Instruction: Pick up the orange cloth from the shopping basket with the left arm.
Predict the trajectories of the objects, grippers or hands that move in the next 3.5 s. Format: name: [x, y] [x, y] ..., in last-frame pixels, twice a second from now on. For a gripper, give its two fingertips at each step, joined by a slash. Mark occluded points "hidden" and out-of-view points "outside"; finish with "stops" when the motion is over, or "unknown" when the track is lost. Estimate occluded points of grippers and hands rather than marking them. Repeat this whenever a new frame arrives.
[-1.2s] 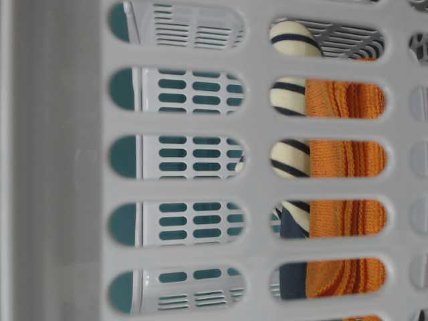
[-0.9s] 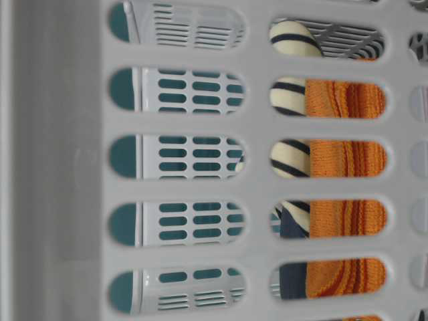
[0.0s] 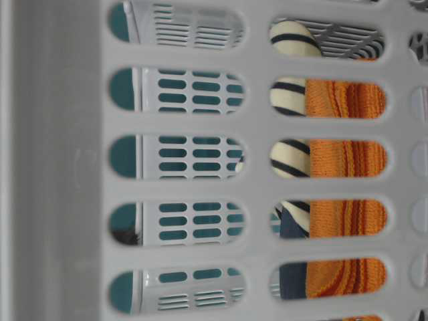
orange cloth: [352, 190] [352, 190] [352, 190] [307, 189] [261, 188] hidden hidden hidden
robot gripper: [140, 237]/[134, 229] [262, 193]/[247, 198] [335, 173]/[322, 197] [310, 171]/[297, 193] [283, 168]/[272, 189] outside outside outside

